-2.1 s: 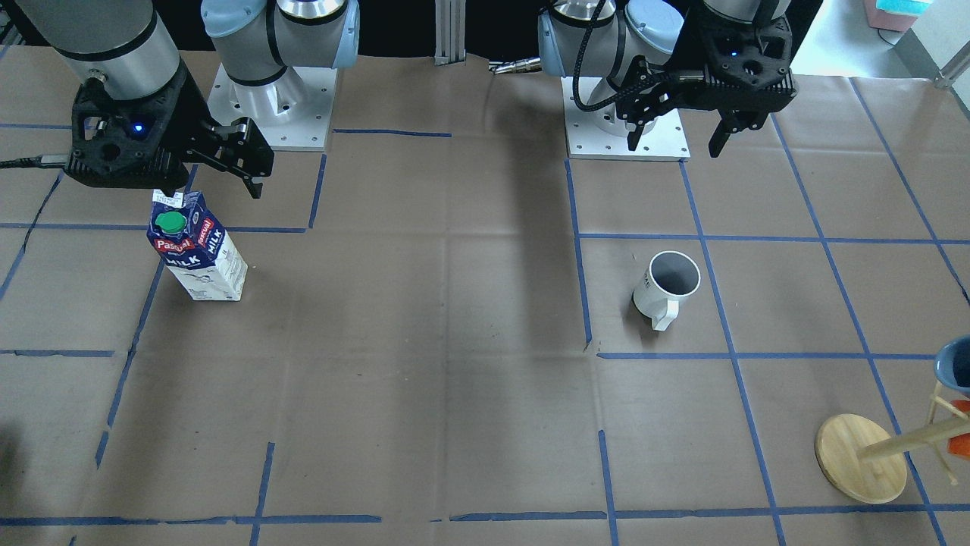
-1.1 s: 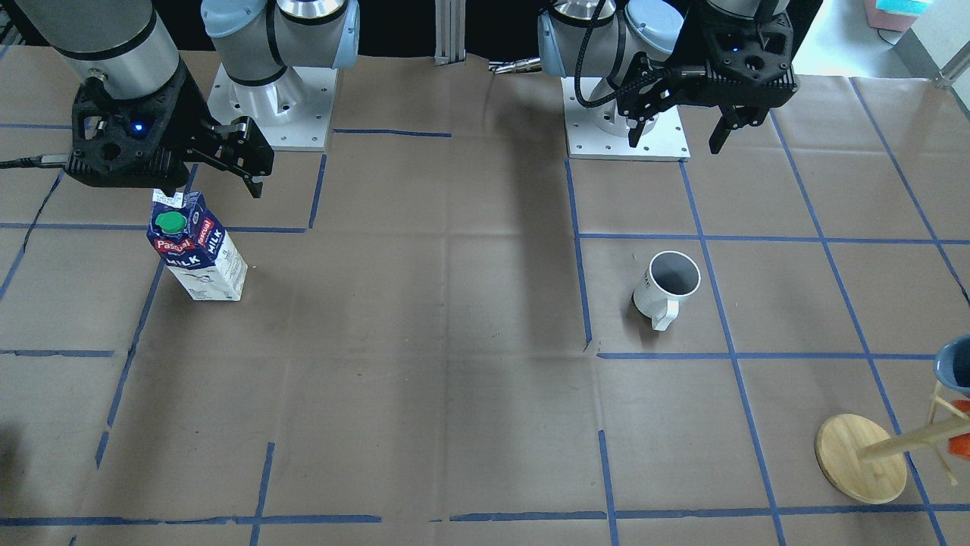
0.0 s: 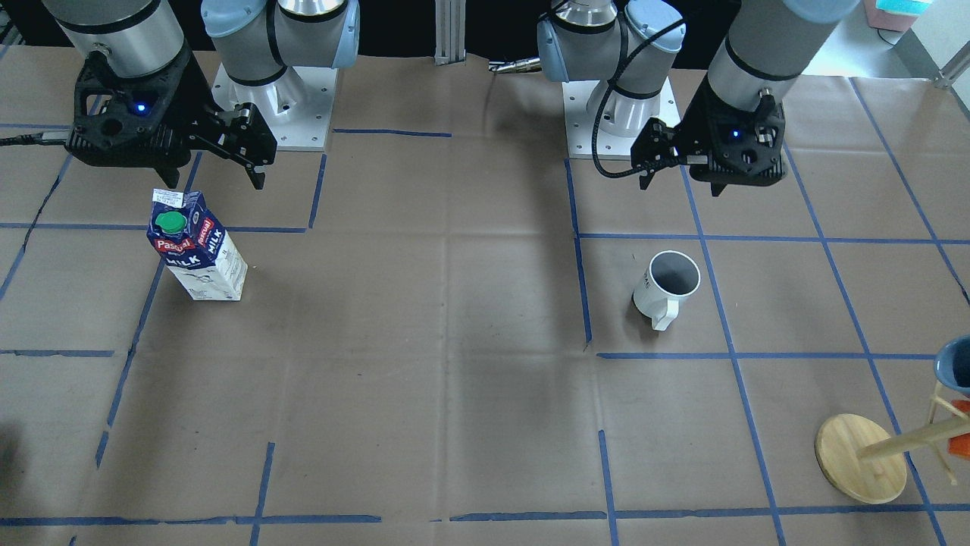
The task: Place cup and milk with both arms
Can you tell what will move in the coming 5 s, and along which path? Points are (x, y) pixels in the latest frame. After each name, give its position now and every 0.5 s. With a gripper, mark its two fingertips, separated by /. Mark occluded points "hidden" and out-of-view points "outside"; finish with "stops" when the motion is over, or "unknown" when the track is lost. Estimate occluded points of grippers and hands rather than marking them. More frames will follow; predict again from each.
white mug: (667, 288) (667, 288) (667, 288) (667, 288) (662, 291) (624, 310) (586, 328) (549, 361) (512, 400) (480, 434) (479, 437)
robot's left gripper: (708, 188)/(643, 182) (723, 243)/(666, 237) (728, 269)/(676, 265) (719, 280)/(670, 276) (696, 285)/(682, 285) (691, 293)/(688, 293) (642, 309)/(640, 309) (556, 368)/(554, 368) (521, 420)/(519, 420) (509, 429)/(507, 429) (507, 430)/(504, 430)

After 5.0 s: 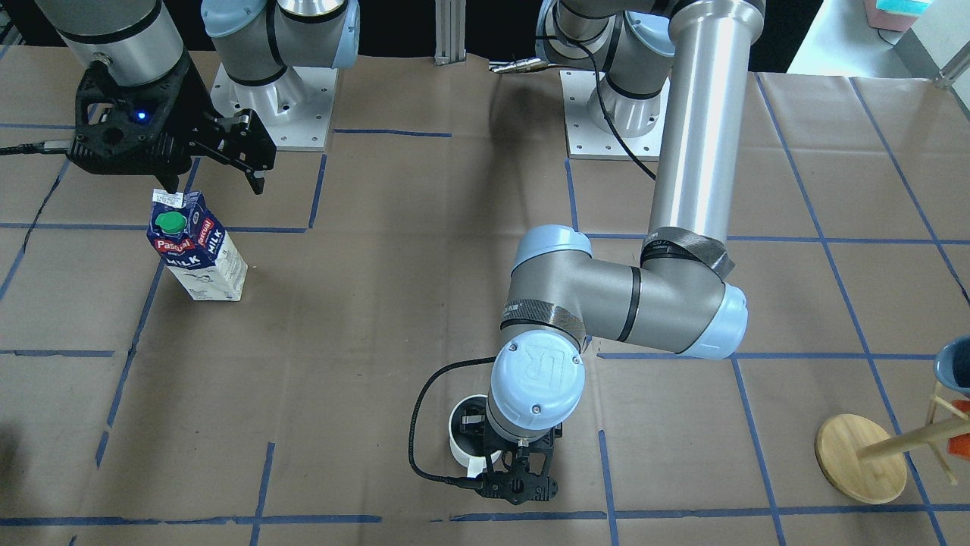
robot's left gripper: (507, 430)/(504, 430) (515, 431)/(496, 430) (550, 404)/(487, 400) (605, 282)/(531, 274) (671, 146)/(596, 138) (688, 134)/(615, 130) (702, 139)/(631, 137) stops
robot's right gripper: (257, 189)/(179, 188) (256, 189)/(177, 188) (220, 190)/(138, 195) (143, 175)/(62, 181) (162, 181)/(89, 183) (188, 210)/(122, 208) (202, 217)/(139, 216) (212, 219)/(151, 218) (204, 231)/(150, 230) (202, 231)/(155, 230) (203, 230)/(158, 229)

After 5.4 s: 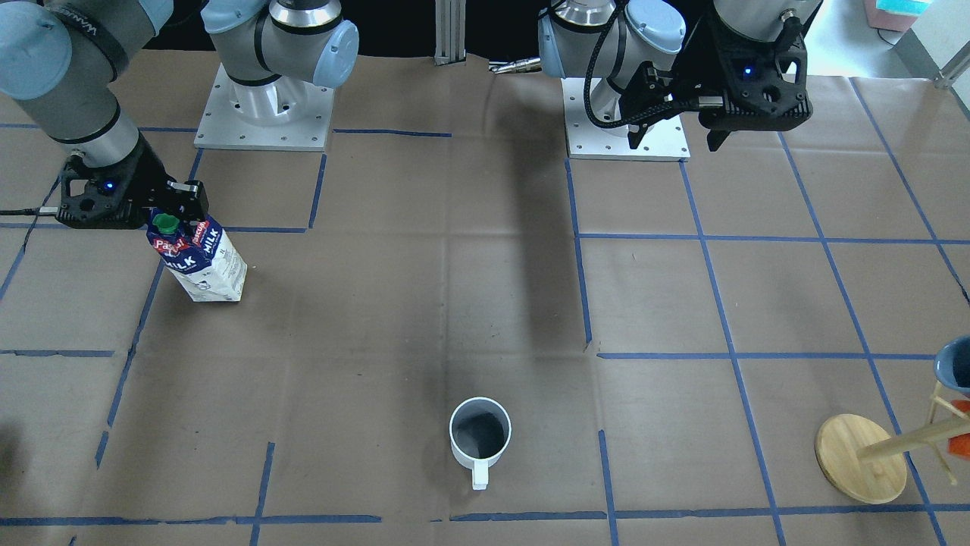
blue and white milk carton: (199, 252) (164, 252) (188, 301) (247, 348) (332, 388) (415, 426) stops
robot's right gripper: (196, 230)/(164, 230) (162, 227)/(130, 226) (154, 257)/(117, 258) (281, 353)/(243, 355) (396, 418)/(360, 420) (430, 420)/(396, 422) (442, 422)/(372, 424) (415, 388)/(337, 391) (329, 285)/(244, 291) (253, 189)/(168, 192) (263, 181)/(187, 176)

